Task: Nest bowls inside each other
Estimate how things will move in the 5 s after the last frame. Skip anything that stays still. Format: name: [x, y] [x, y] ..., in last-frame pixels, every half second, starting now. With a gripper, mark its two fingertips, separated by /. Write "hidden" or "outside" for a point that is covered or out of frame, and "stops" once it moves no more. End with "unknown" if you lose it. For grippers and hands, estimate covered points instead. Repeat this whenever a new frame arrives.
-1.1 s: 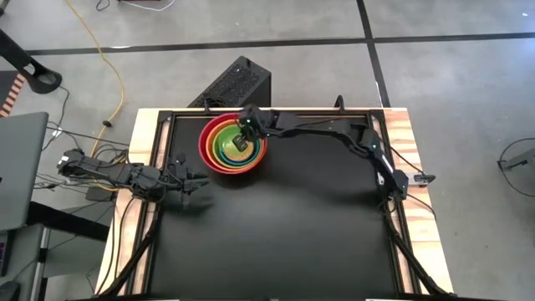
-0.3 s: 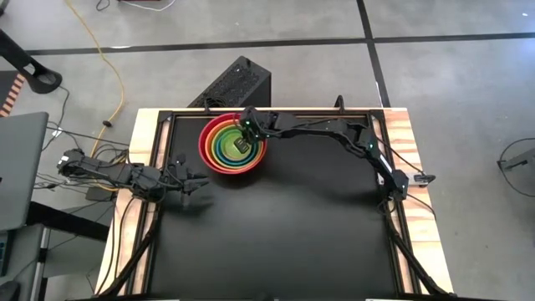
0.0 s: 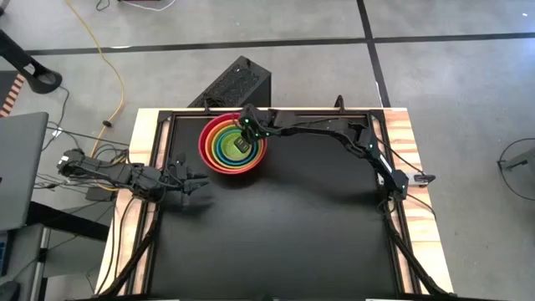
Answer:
right gripper: [240, 140]/[247, 135] [238, 139]/[244, 133] [266, 195]/[267, 187] [295, 182]/[296, 175] [314, 177]/[314, 171] [320, 179]/[320, 174] [328, 174]/[328, 169] stops

